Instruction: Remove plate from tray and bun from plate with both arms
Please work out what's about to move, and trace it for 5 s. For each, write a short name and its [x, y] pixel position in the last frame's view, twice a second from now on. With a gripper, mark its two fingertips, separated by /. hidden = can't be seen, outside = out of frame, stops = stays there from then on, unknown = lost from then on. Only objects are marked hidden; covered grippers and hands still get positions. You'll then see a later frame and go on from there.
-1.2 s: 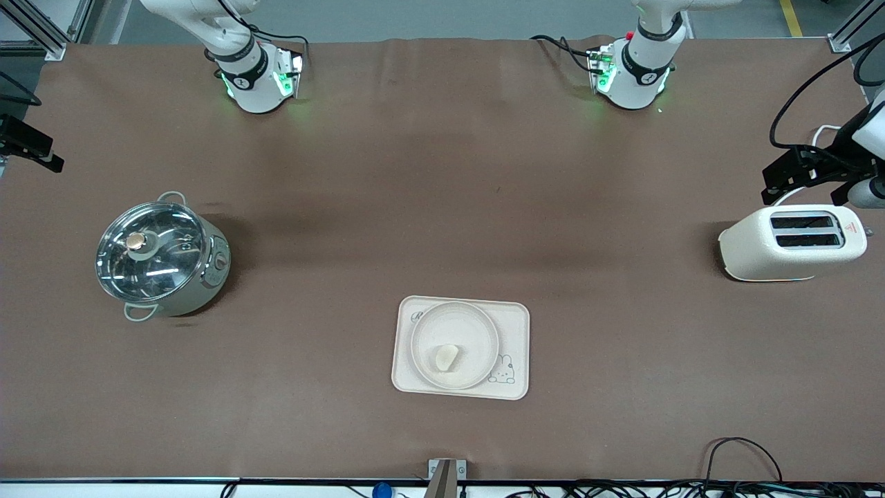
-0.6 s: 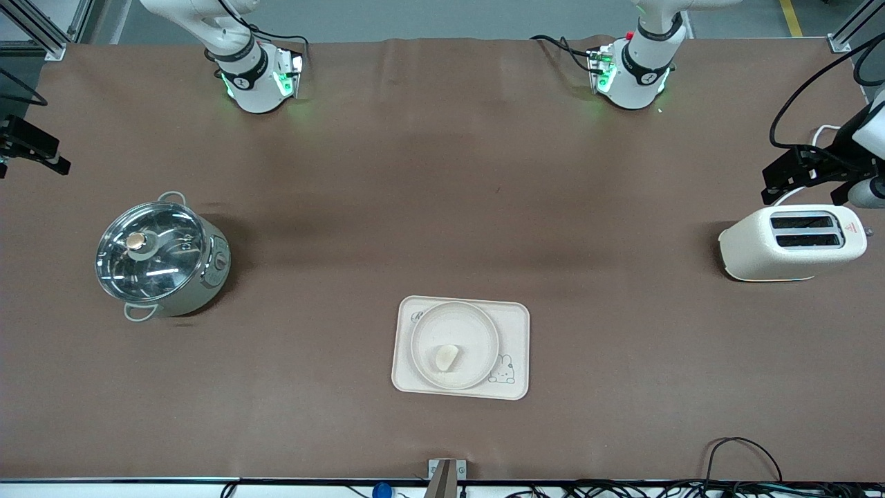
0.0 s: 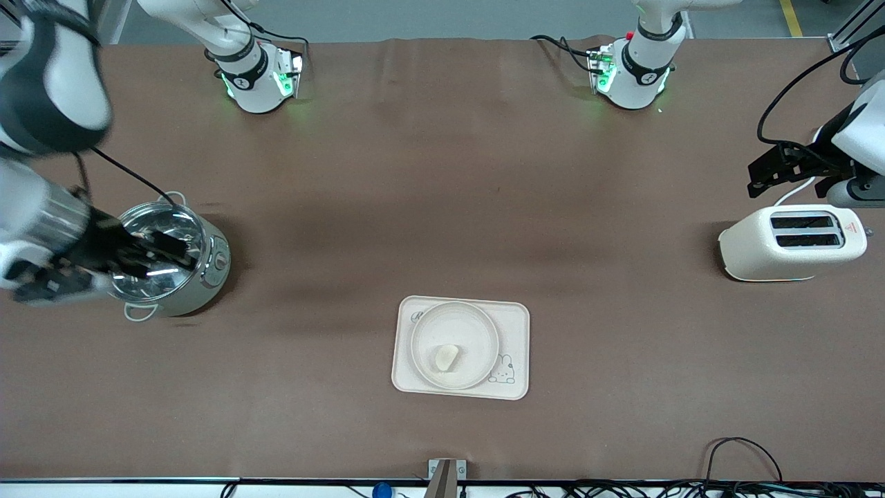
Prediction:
round cream plate: [455, 346] [455, 346] [455, 346] [455, 346] [459, 346] [469, 339] [480, 322] [473, 274] [462, 259] stops
small white bun: [447, 357] [447, 357] [447, 357] [447, 357] [451, 358] [461, 351] [473, 335] [466, 287] [455, 272] stops
robot's left gripper: [753, 192]/[815, 192] [755, 194]/[816, 194] [755, 194]/[816, 194] [755, 194]/[816, 194] [755, 194]/[816, 194] [755, 194]/[816, 194] [755, 194]/[816, 194] [755, 194]/[816, 194] [754, 194]/[816, 194] [708, 197]/[766, 197] [509, 258]/[553, 255]
robot's right gripper: [149, 275]/[194, 267] [290, 320]/[326, 320] [371, 319]/[403, 326] [407, 330]/[430, 335] [422, 336]/[423, 337] [431, 336]/[433, 336] [441, 318]/[443, 318] [437, 266]/[439, 266] [422, 255]/[425, 255] [410, 257]/[435, 257] [315, 269]/[351, 267]

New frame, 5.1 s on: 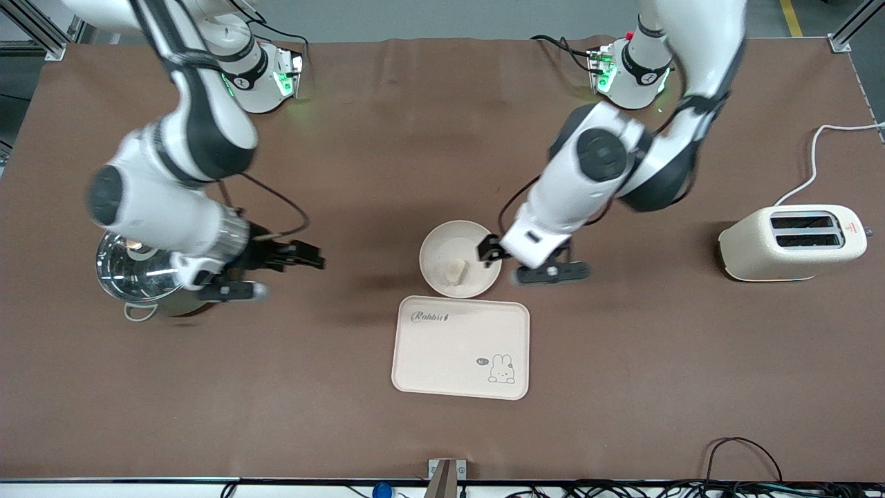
small white bun: [454, 271] hidden hidden hidden [588, 322] [600, 322] [615, 325] [633, 337] [648, 347] stops
robot's left gripper: [483, 264]/[526, 261] [436, 273]/[474, 274] [435, 272]/[465, 274] [452, 279]/[457, 279] [516, 308]/[519, 308] [617, 317]/[621, 317] [605, 321]/[634, 325] [621, 326]/[659, 330] [651, 316]/[696, 320] [695, 247]/[755, 251] [732, 187]/[795, 185]
robot's right gripper: [281, 267]/[318, 264] [93, 191]/[141, 189] outside/[50, 146] [4, 158]/[65, 156] [6, 167]/[65, 166] [26, 168]/[82, 169] [37, 167]/[92, 171] [45, 168]/[100, 171] stops

